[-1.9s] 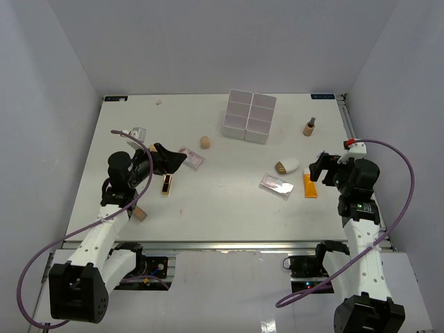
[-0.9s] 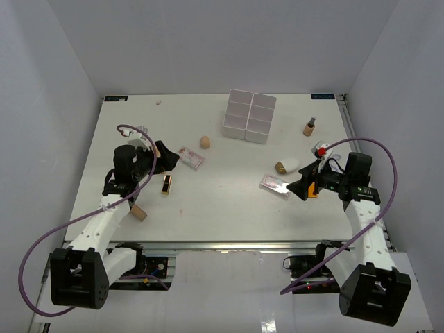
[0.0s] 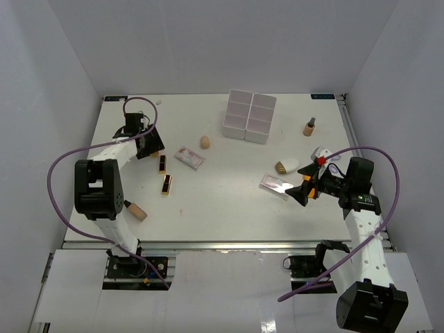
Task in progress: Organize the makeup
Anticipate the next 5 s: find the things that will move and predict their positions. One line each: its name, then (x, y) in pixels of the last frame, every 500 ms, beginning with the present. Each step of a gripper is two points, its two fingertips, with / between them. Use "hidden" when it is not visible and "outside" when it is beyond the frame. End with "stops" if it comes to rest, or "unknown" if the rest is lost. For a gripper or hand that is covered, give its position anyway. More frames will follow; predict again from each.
round tan powder puff: (154, 151) (154, 150) (155, 147) (185, 132) (222, 110) (239, 109) stops
robot's left gripper: (149, 154)/(162, 148) (148, 155)/(157, 152) (153, 150)/(154, 150) (170, 135)/(171, 134) (221, 113)/(221, 113) (240, 114)/(240, 114) (239, 112)/(240, 112) (238, 112)/(239, 112) (238, 113)/(239, 113) (237, 114)/(241, 110) (237, 114)/(241, 109)

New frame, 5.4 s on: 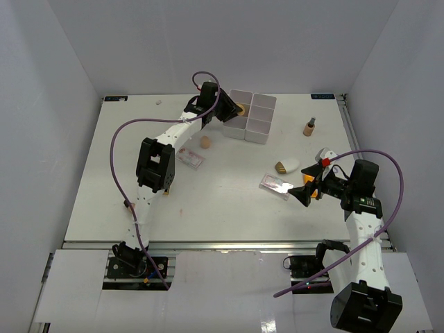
beige egg-shaped makeup sponge: (205, 142) (205, 142) (205, 142) (205, 142) (205, 142) (205, 142) (205, 142) (205, 142) (205, 142) (213, 139) (236, 115)
robot's left gripper: (236, 114)/(241, 110) (235, 115)/(242, 109) (223, 112)/(237, 107) (185, 147)/(202, 145) (168, 162)/(186, 162) (163, 159)/(181, 159) stops
robot's right gripper: (288, 189)/(301, 171) (287, 190)/(300, 172) (287, 191)/(299, 172) (277, 186)/(284, 167) (226, 159)/(235, 146) (199, 149)/(214, 141) (203, 148)/(217, 142) (199, 141)/(210, 137) (203, 145)/(209, 143) (216, 140)/(218, 139) (247, 111)/(248, 109)

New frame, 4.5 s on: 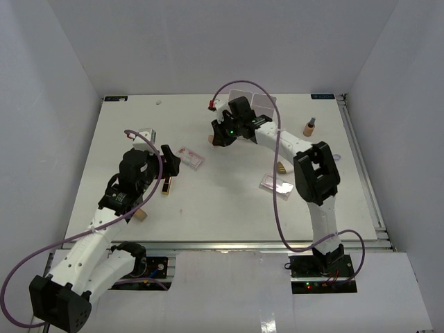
beige egg-shaped makeup sponge: (213, 139) (236, 115) (240, 109) hidden hidden (241, 116) stops
robot's left gripper: (160, 159)/(179, 158) (160, 159)/(179, 158) (161, 160)/(180, 159) (162, 160)/(181, 160) (162, 160)/(181, 160) (167, 162)/(186, 162) (174, 167)/(194, 169) (165, 177)/(185, 175) (161, 186)/(180, 179) (170, 182)/(189, 177) (159, 176)/(178, 173)
robot's right gripper: (214, 143)/(216, 141) (247, 110)/(248, 109) (245, 113)/(245, 112) (238, 115)/(242, 108) (236, 117)/(244, 104) (265, 150)/(271, 136) (290, 179)/(300, 167) (293, 179)/(303, 165) (293, 179)/(303, 165) (294, 179)/(304, 167) (296, 178)/(307, 168)

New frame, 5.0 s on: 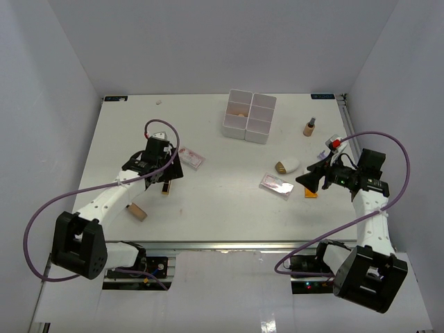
black and gold lipstick: (166, 185) (166, 185) (166, 185) (174, 177) (190, 161) (208, 142) (232, 127) (239, 129) (242, 130) hidden hidden
robot's left gripper: (161, 177)/(180, 173) (157, 180)/(175, 178) (160, 183)/(175, 181) (164, 185)/(173, 184) (171, 182)/(177, 182) (204, 142)/(209, 143) (231, 126)/(235, 127) (238, 128)/(242, 130) (237, 129)/(239, 134) (236, 122)/(237, 127) (238, 113)/(239, 119)

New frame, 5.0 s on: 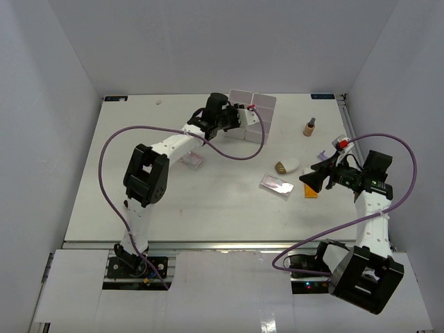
black and gold lipstick: hidden hidden hidden hidden hidden (162, 164) (162, 164) (162, 164) (162, 164) (165, 163) (186, 152)
robot's left gripper: (238, 113)/(239, 119) (239, 116)/(240, 122) (238, 117)/(239, 123) (236, 118)/(238, 126) (234, 119)/(237, 129) (196, 108)/(217, 120) (157, 159)/(175, 157) (156, 165)/(172, 163) (157, 165)/(171, 164) (160, 165)/(167, 165) (180, 157)/(186, 158)

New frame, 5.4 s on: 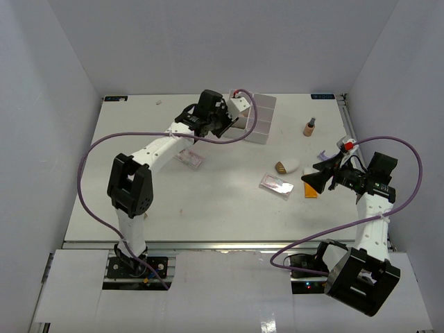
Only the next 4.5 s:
robot's left gripper: (224, 124)/(227, 129) (234, 121)/(236, 126) (239, 109)/(240, 115) (238, 116)/(239, 122) (238, 117)/(240, 122) (236, 114)/(239, 126) (231, 111)/(237, 127) (198, 127)/(218, 140) (181, 171)/(200, 182) (179, 174)/(198, 184)
robot's right gripper: (302, 176)/(313, 165) (302, 176)/(313, 165) (302, 176)/(313, 165) (302, 176)/(313, 165) (302, 176)/(313, 165) (303, 176)/(314, 165) (303, 176)/(314, 165) (304, 178)/(318, 168) (312, 176)/(331, 168) (312, 142)/(328, 138)

